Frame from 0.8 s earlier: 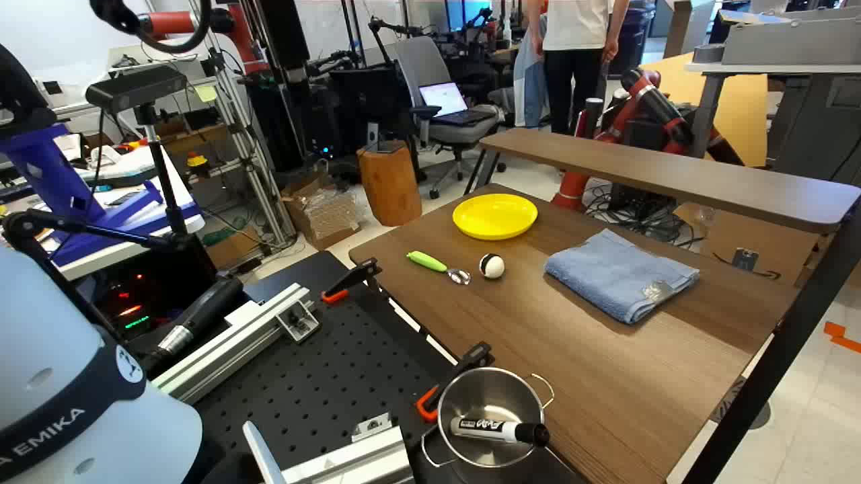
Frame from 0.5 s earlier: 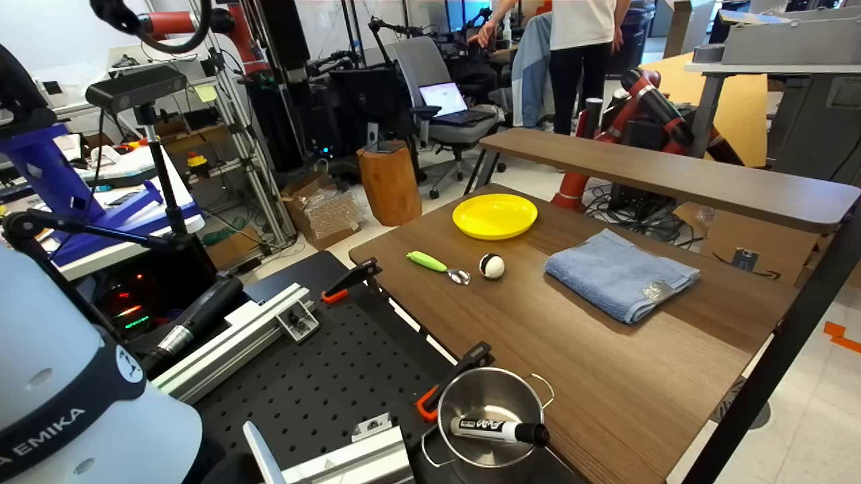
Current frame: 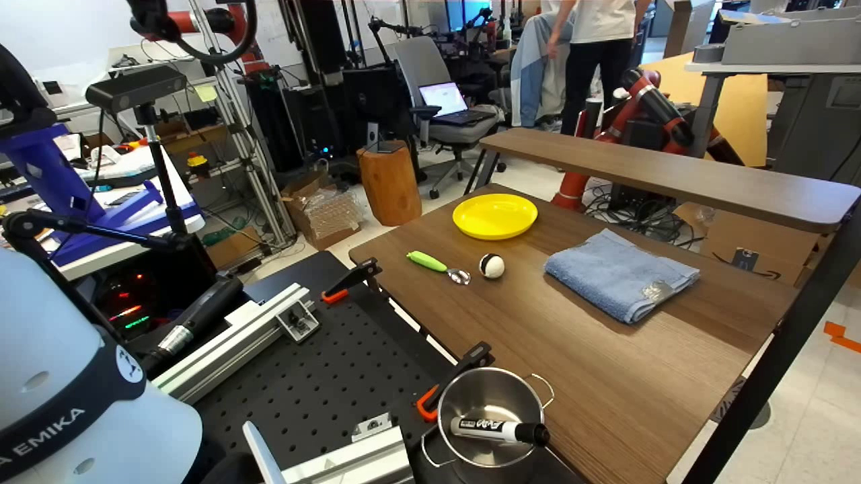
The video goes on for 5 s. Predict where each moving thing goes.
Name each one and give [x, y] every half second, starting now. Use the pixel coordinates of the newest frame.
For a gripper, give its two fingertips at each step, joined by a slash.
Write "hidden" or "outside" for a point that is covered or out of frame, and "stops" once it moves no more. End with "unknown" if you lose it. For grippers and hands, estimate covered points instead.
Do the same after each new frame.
folded blue towel: [622, 274] [622, 274] [622, 274] [622, 274] [622, 274] [622, 274] [622, 275] [622, 275] [623, 276] [632, 285] [641, 299]
gripper: [341, 106]/[322, 84] [432, 125]/[411, 99] [532, 154]/[507, 125] [588, 178]/[563, 147] [626, 206]/[600, 173] [638, 237]/[614, 203] [624, 272]/[603, 238] [619, 286]/[602, 251] [620, 295]/[606, 261] [623, 316]/[608, 281] [631, 331]/[613, 295]

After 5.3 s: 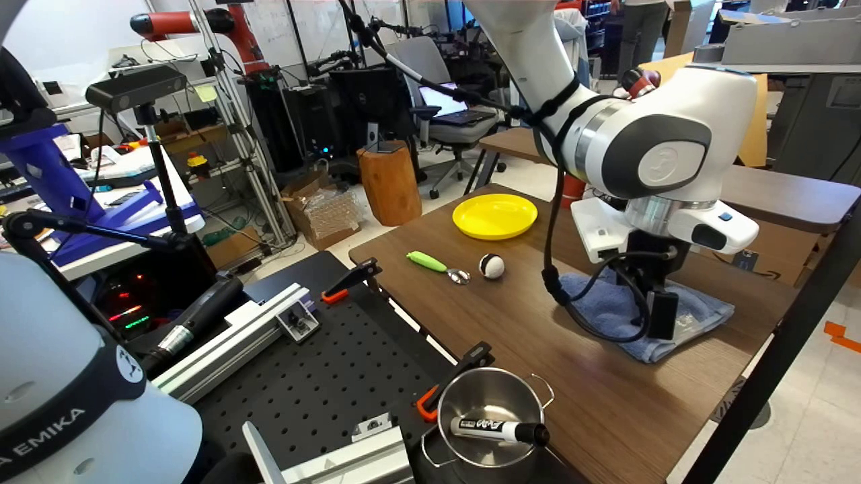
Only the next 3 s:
folded blue towel: [644, 311] [637, 335] [634, 378] [633, 381] stops
gripper: [636, 343]/[617, 305] [631, 369]/[609, 325] [631, 416]/[605, 362] [625, 437]/[595, 376] [646, 386]/[613, 329] [644, 316]/[607, 261] [632, 307]/[596, 252]

